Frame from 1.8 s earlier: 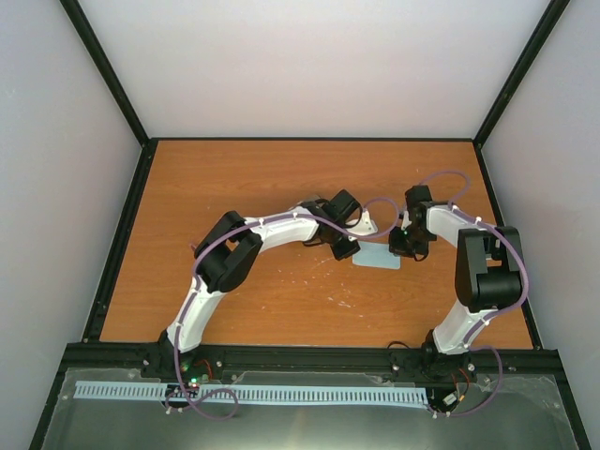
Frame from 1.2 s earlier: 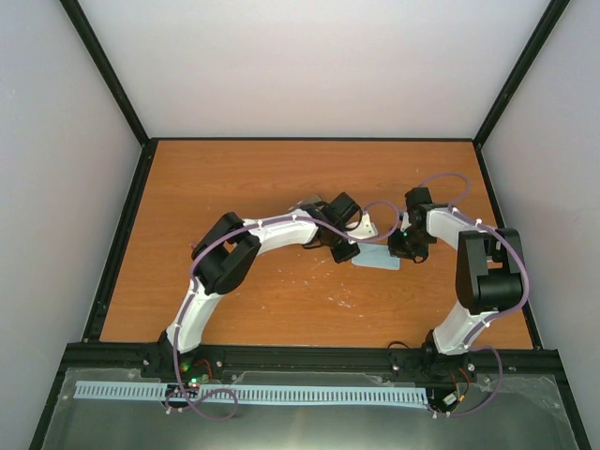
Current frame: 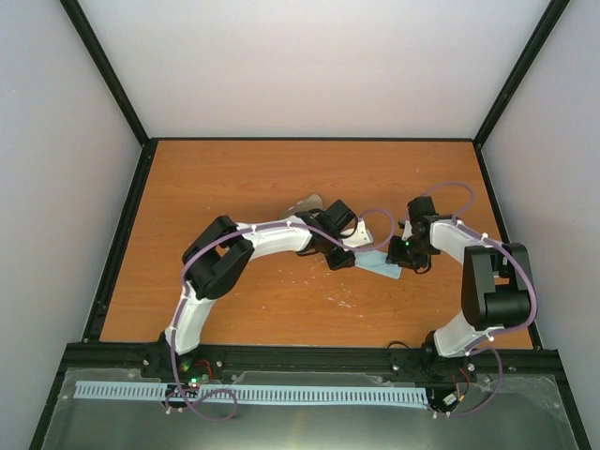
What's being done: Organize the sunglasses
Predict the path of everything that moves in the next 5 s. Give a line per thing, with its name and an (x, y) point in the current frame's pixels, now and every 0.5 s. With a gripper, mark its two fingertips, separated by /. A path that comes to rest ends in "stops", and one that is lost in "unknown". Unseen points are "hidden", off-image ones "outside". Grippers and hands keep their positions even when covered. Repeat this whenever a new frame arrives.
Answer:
light blue cleaning cloth: (379, 263) (380, 264) (381, 264) (381, 264) (380, 264) (380, 263) (380, 263) (380, 263) (377, 259) (372, 251) (364, 243)
robot's left gripper: (348, 256)/(353, 266) (347, 251)/(353, 264) (351, 227)/(357, 240) (350, 227)/(356, 239) (349, 232)/(356, 244) (354, 234)/(360, 246) (355, 238)/(361, 249) (359, 243)/(362, 249) (361, 249)/(361, 249) (355, 240)/(355, 240) (344, 234)/(344, 234)
robot's right gripper: (387, 261)/(399, 264) (388, 258)/(406, 263) (396, 262)/(416, 268) (396, 265)/(412, 271) (401, 265)/(402, 265) (401, 265)/(402, 265) (401, 264)/(402, 265) (401, 264)/(401, 264) (400, 263)/(401, 264) (399, 252)/(399, 253) (385, 236)/(385, 236)

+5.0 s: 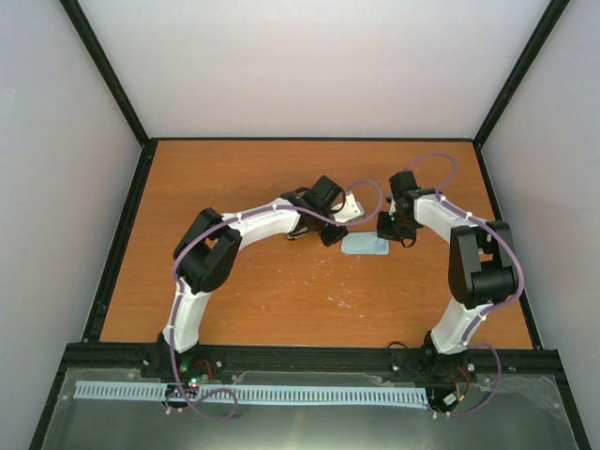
light blue cleaning cloth: (365, 244) (356, 238) (350, 234) (362, 231) (368, 230) (372, 231) (374, 231) (374, 231) (374, 230) (373, 229) (367, 226)
robot's left gripper: (345, 234)/(345, 234) (326, 228)/(326, 228) (323, 223)/(323, 223) (342, 226)/(344, 229) (353, 215)/(357, 221) (352, 216)/(357, 223) (352, 213)/(357, 220) (353, 214)/(357, 221) (357, 219)/(357, 219) (355, 219)/(355, 219) (350, 214)/(350, 214)
robot's right gripper: (385, 237)/(386, 237) (367, 223)/(368, 223) (363, 220)/(364, 220) (382, 227)/(383, 227) (387, 226)/(387, 226) (394, 229)/(395, 229) (394, 229)/(395, 229) (394, 229)/(395, 229) (394, 229)/(395, 229) (394, 229)/(395, 229) (390, 223)/(391, 223)

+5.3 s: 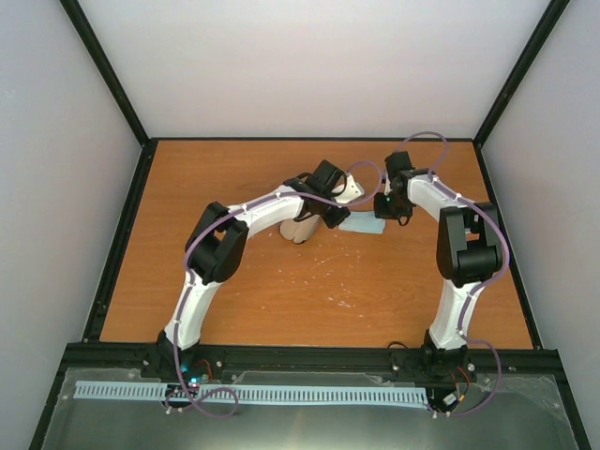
light blue cleaning cloth: (362, 222) (338, 213) (320, 216) (314, 220) (314, 223) (313, 224) (313, 226) (313, 226) (313, 225) (313, 222) (309, 217)
robot's left gripper: (344, 214)/(344, 214) (319, 210)/(319, 210) (303, 215)/(303, 215) (299, 222)/(299, 222) (300, 227)/(300, 227) (299, 233)/(299, 233) (297, 236)/(297, 236) (294, 232)/(298, 236) (293, 230)/(299, 236) (290, 228)/(299, 238) (290, 214)/(305, 229)
robot's right gripper: (384, 216)/(384, 216) (358, 202)/(359, 202) (335, 198)/(335, 197) (322, 201)/(323, 201) (321, 207)/(321, 207) (320, 210)/(320, 210) (320, 213)/(321, 212) (316, 215)/(324, 212) (315, 213)/(328, 208) (315, 207)/(332, 201) (320, 195)/(338, 189)

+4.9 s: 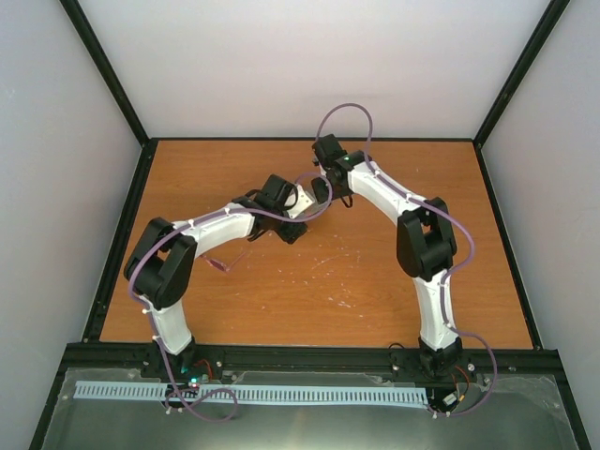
pink sunglasses: (217, 253) (217, 253) (217, 253) (217, 253) (217, 253) (217, 253) (217, 253) (217, 252) (219, 244) (230, 224) (248, 202)
robot's left gripper: (289, 215)/(304, 231) (289, 210)/(298, 218) (240, 186)/(249, 190) (209, 202)/(224, 217) (212, 210)/(211, 236) (213, 242)/(199, 267) (217, 246)/(206, 269) (211, 243)/(203, 262) (203, 251)/(201, 256) (223, 215)/(223, 217) (239, 210)/(239, 211)
robot's right gripper: (319, 197)/(337, 191) (325, 196)/(333, 194) (319, 207)/(323, 206) (305, 197)/(320, 193) (315, 229)/(331, 226) (318, 230)/(335, 227) (320, 230)/(337, 227) (321, 230)/(337, 227) (321, 230)/(337, 228) (320, 204)/(338, 204) (312, 191)/(330, 194)

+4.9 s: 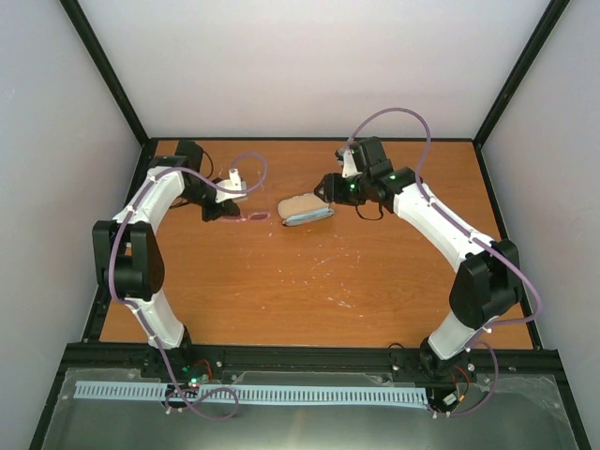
pink sunglasses: (246, 209) (264, 165) (279, 146) (282, 143) (283, 143) (287, 144) (302, 151) (348, 169) (331, 189) stops
robot's left gripper: (238, 212)/(238, 213) (262, 176)/(262, 177) (275, 163)/(275, 164) (278, 156)/(279, 157) (280, 157)/(281, 158) (285, 158)/(286, 160) (277, 130)/(295, 166) (279, 134)/(283, 143) (310, 143)/(312, 149) (321, 144)/(322, 149) (328, 164)/(328, 168)
robot's right gripper: (315, 192)/(331, 194) (291, 180)/(304, 192) (279, 156)/(291, 170) (284, 156)/(297, 172) (283, 146)/(293, 161) (282, 148)/(285, 152) (295, 153)/(296, 155) (343, 182)/(345, 183) (321, 195)/(322, 196) (320, 193)/(321, 194) (318, 187)/(319, 188)

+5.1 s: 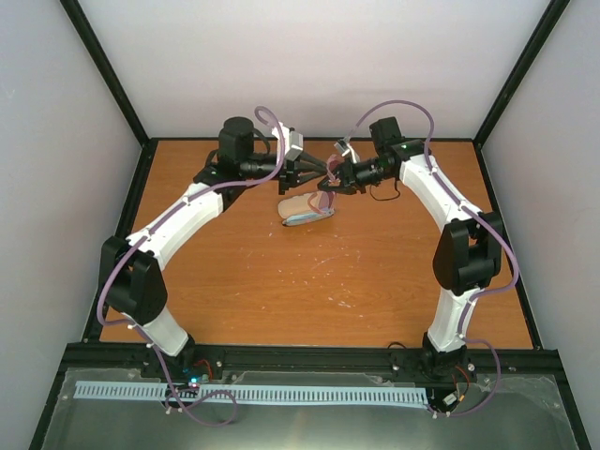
pink sunglasses: (329, 185) (333, 184) (346, 178) (347, 171) (339, 193) (340, 198) (336, 193) (340, 202) (353, 221) (355, 238) (355, 247)
robot's left gripper: (327, 168)/(328, 172) (321, 193)/(322, 200) (295, 173)/(296, 177) (313, 202)/(313, 206) (327, 190)/(327, 195) (327, 199)/(327, 199) (318, 208)/(318, 208) (334, 198)/(334, 198) (322, 195)/(322, 196) (304, 199)/(304, 200) (303, 198)/(304, 200)
robot's right gripper: (319, 187)/(320, 188) (322, 184)/(323, 185) (343, 179)/(345, 180) (335, 174)/(337, 175) (330, 194)/(331, 195) (332, 199)/(333, 200) (328, 195)/(330, 196) (330, 202)/(332, 203) (345, 222)/(347, 223) (350, 251)/(353, 252) (350, 248)/(358, 252)

